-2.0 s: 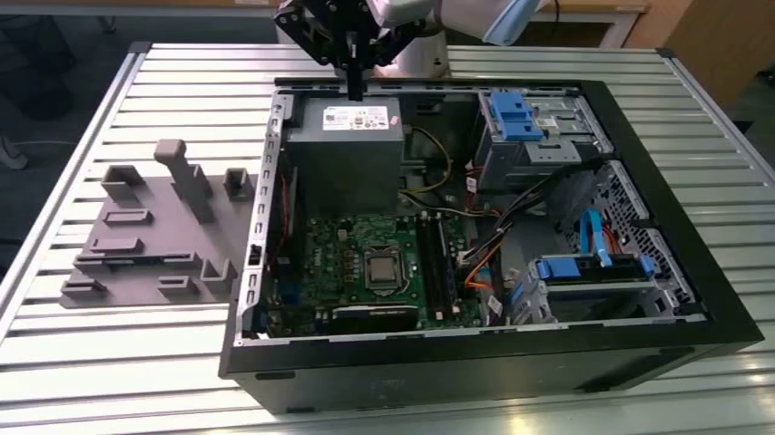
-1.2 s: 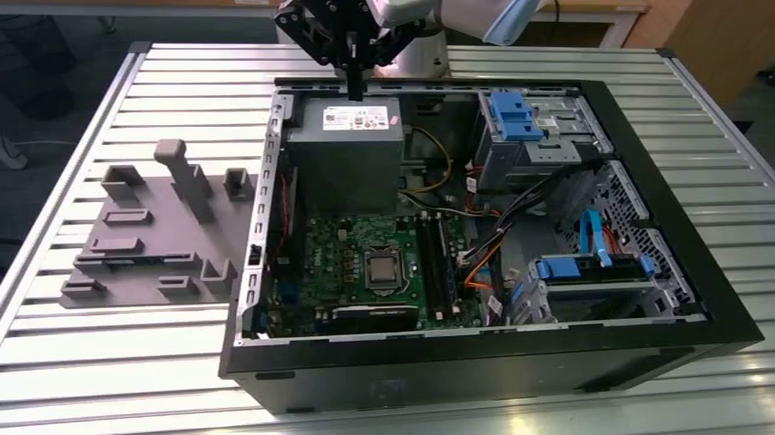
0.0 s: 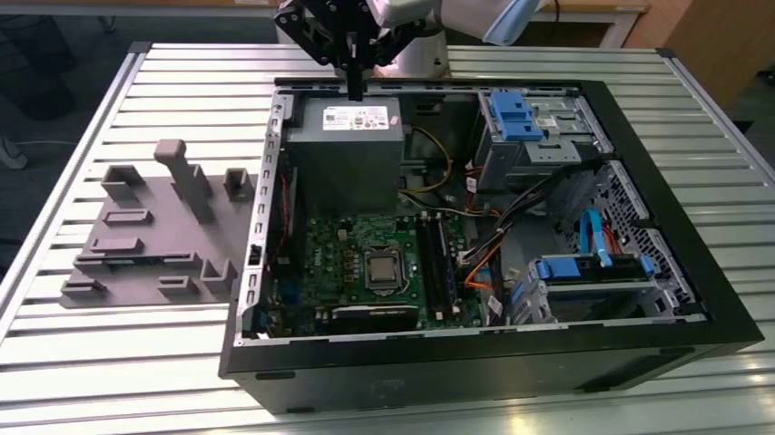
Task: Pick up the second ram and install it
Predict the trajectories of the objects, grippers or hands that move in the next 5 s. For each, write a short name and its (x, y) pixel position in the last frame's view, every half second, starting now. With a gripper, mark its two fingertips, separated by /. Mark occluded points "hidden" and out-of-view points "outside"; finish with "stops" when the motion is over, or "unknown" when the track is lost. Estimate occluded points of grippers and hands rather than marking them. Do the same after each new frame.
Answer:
gripper: (357, 106)/(357, 106) (357, 106)/(357, 106) (348, 106)/(348, 106) (339, 106)/(338, 106) (328, 106)/(327, 106) (318, 106)/(317, 106) (308, 106)/(307, 106) (299, 106)/(298, 106) (291, 106)/(290, 106) (283, 106)/(282, 106) (276, 106)/(276, 106)

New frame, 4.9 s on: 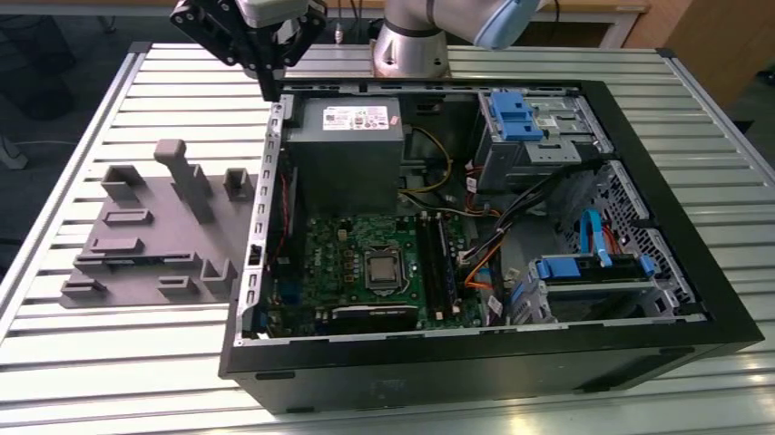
gripper: (277, 106)/(276, 106) (276, 106)/(275, 106) (275, 106)/(274, 106) (269, 106)/(269, 106) (262, 106)/(262, 106) (255, 106)/(255, 106) (249, 106)/(249, 106) (245, 107)/(244, 107) stops

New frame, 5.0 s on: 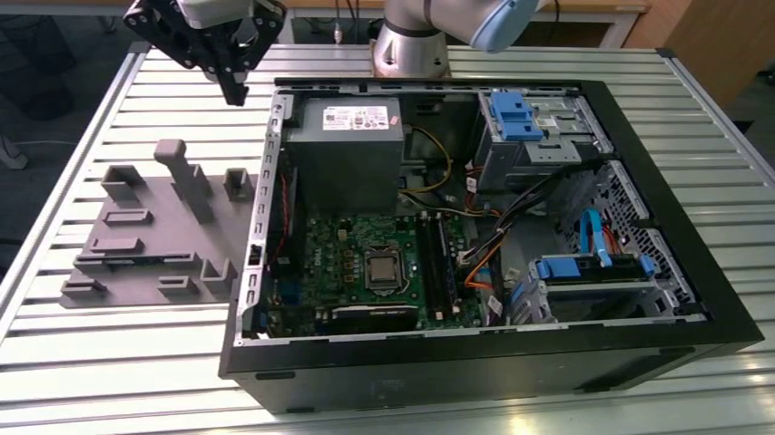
gripper: (242, 109)/(241, 109) (232, 110)/(231, 110) (222, 110)/(221, 110) (211, 110)/(211, 110) (199, 110)/(199, 110) (192, 110)/(191, 110) (192, 110)/(191, 110) (188, 110)/(187, 110) (176, 111)/(176, 111) (167, 112)/(166, 112) (155, 114)/(154, 114)

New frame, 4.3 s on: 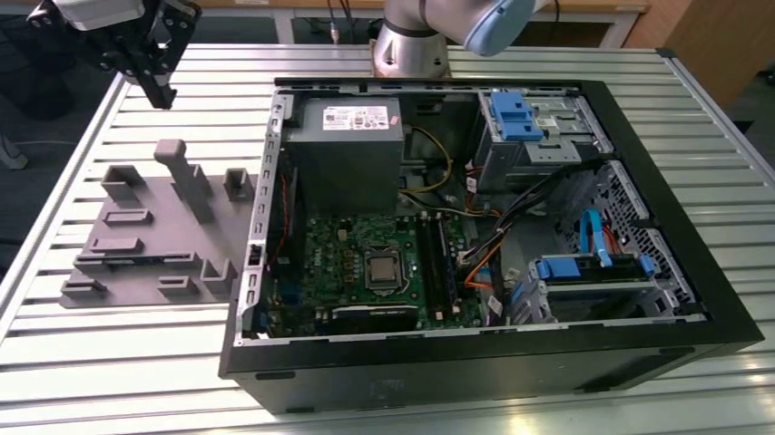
gripper: (170, 111)/(170, 111) (160, 113)/(159, 113) (146, 114)/(145, 114) (130, 115)/(130, 115) (119, 117)/(118, 117) (111, 119)/(111, 119) (100, 125)/(99, 125) (87, 131)/(86, 131) (73, 138)/(72, 137) (62, 141)/(61, 141) (61, 141)/(60, 141)

